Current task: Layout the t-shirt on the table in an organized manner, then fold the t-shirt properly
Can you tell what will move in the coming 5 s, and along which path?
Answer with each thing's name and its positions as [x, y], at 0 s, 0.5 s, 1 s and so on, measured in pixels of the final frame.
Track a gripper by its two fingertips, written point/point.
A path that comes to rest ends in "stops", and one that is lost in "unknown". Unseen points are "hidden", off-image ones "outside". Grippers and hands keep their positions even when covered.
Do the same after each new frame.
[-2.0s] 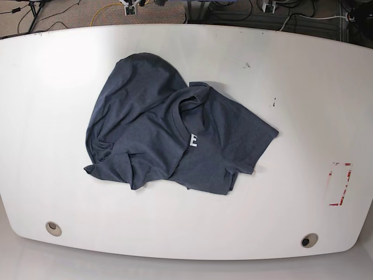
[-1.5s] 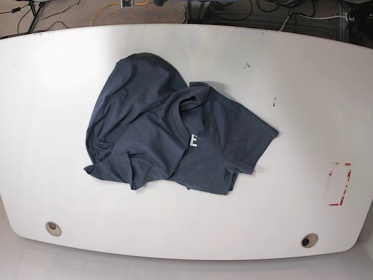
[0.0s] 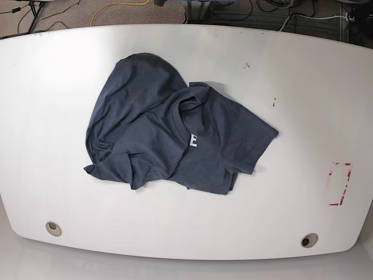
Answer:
robot's left gripper: outside outside [302, 12]/[298, 11] [308, 37]/[303, 37] [310, 65]/[306, 65] [319, 85]/[302, 85] [320, 94]/[302, 94] stops
robot's right gripper: outside outside outside [117, 31]/[111, 32] [115, 72]/[108, 73] [120, 96]/[102, 96] [138, 126]/[118, 131] [176, 143]/[158, 153] [183, 143]/[167, 153] [184, 142]/[169, 152] [176, 146]/[176, 146]

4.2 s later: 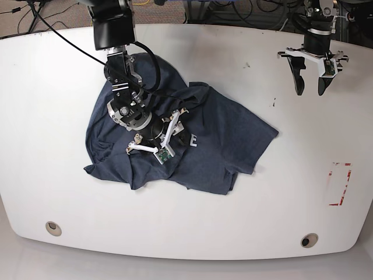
robot's left gripper: [320, 95]/[302, 95] [320, 95]/[302, 95] [320, 95]/[302, 95] [318, 94]/[300, 94] [316, 99]/[298, 99] [313, 105]/[295, 105] [305, 106]/[287, 106] stops
robot's right gripper: [183, 144]/[168, 154] [183, 141]/[169, 150] [176, 147]/[176, 147] [159, 166]/[158, 167] [126, 199]/[125, 200] [140, 176]/[140, 176] [154, 153]/[153, 153] [157, 146]/[155, 147] [164, 143]/[148, 152] [170, 145]/[154, 155] [166, 156]/[151, 166]

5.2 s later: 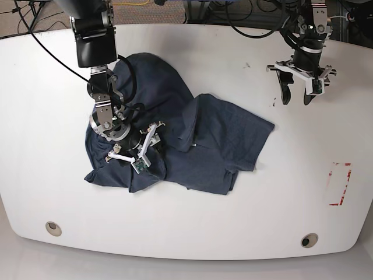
dark blue t-shirt: [170, 133] [170, 133] [170, 133] [170, 134] [168, 140] [160, 156] [152, 176] [151, 185] [152, 191] [155, 195] [161, 199]
robot's left gripper: [306, 105]/[288, 105] [306, 105]/[288, 105] [306, 108]/[288, 108] [305, 108]/[287, 108] [280, 105]/[261, 102] [255, 107]/[237, 102] [235, 117]/[218, 113] [244, 154]/[226, 152] [260, 181]/[244, 181] [243, 188]/[227, 185] [225, 180]/[210, 176]
robot's right gripper: [161, 156]/[145, 164] [151, 157]/[135, 165] [146, 156]/[143, 158] [145, 171]/[141, 173] [142, 203]/[138, 205] [133, 267]/[129, 269] outside outside outside outside outside

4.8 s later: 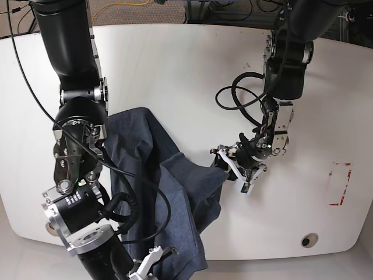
dark blue t-shirt: [159, 197] [166, 201] [166, 202] [164, 197] [164, 197] [164, 199] stops
robot's left gripper: [229, 181]/[214, 177] [223, 180]/[209, 175] [231, 184]/[216, 181] [221, 169]/[206, 165] [195, 160]/[181, 155] [167, 149]/[153, 141] [176, 158]/[162, 152] [175, 158]/[174, 158] [215, 163]/[208, 162] [238, 175]/[214, 171] [229, 180]/[206, 177]

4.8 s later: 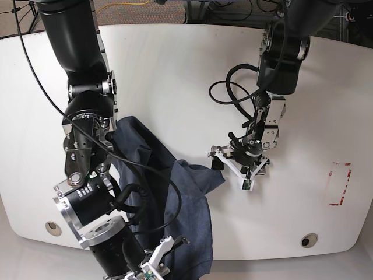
dark blue t-shirt: [165, 201] [163, 201] [162, 201] [162, 201] [168, 197] [178, 190] [212, 202] [256, 248] [256, 262] [230, 200] [218, 151]
robot's left gripper: [239, 179]/[215, 176] [214, 180]/[191, 174] [203, 179]/[185, 174] [190, 174]/[189, 173] [212, 167]/[211, 167] [258, 173]/[257, 173] [312, 208]/[311, 208] [368, 268]/[367, 268] [369, 266]/[367, 266] [324, 181]/[323, 181] [319, 124]/[318, 124]
robot's right gripper: outside outside outside outside outside outside outside outside outside [87, 224]/[84, 225] [95, 156]/[91, 157]

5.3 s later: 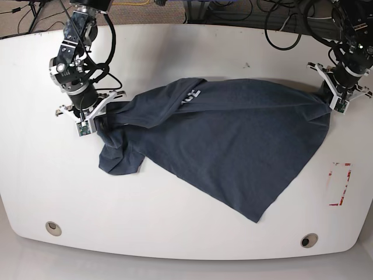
dark blue t-shirt: [224, 134] [231, 123] [231, 118] stops
robot's left gripper: [327, 105]/[325, 105] [329, 86]/[326, 85] [335, 81]/[321, 75] [354, 87]/[340, 82] [360, 109]/[344, 105] [361, 137]/[346, 134] [353, 156]/[337, 151] [350, 165]/[334, 164] [336, 170]/[323, 170] [332, 160]/[320, 162] [327, 159]/[315, 160]
robot's right gripper: [102, 132]/[99, 132] [112, 110]/[109, 111] [127, 86]/[103, 90] [103, 80]/[77, 81] [94, 93]/[68, 93] [94, 97]/[70, 96] [107, 94]/[85, 91] [108, 97]/[95, 95] [110, 99]/[108, 98] stops

